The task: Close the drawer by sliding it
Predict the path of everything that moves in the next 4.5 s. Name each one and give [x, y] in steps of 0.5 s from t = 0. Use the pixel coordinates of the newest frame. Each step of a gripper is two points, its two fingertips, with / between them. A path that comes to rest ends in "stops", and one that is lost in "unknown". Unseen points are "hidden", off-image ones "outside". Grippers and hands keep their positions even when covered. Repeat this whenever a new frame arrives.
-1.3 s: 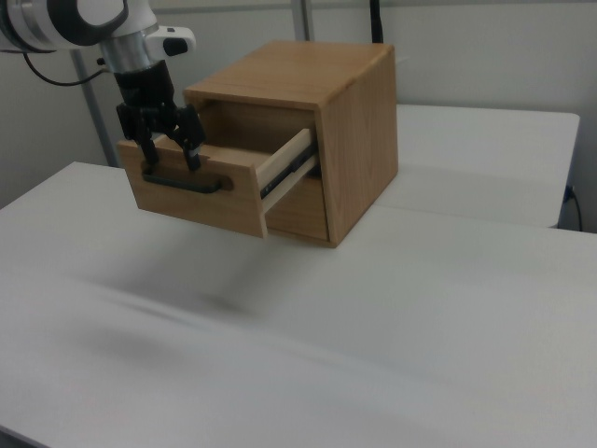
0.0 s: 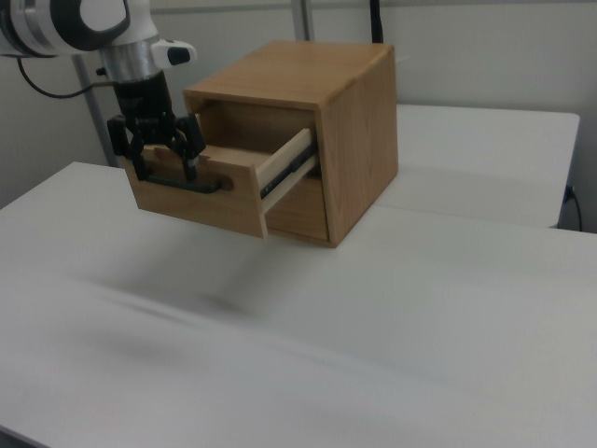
wooden drawer with black handle: [222, 175] [222, 175] [226, 170] [234, 162] [245, 151] [250, 146] [256, 142] [261, 138] stops
gripper: [192, 180]/[147, 180] [180, 203]/[147, 200] [168, 193]/[168, 192] [189, 179]/[189, 179] [218, 169]/[218, 169] [241, 151]/[240, 151] [249, 145]/[249, 145] [239, 160]/[223, 152] [187, 158]/[160, 147] [169, 169]/[137, 158]

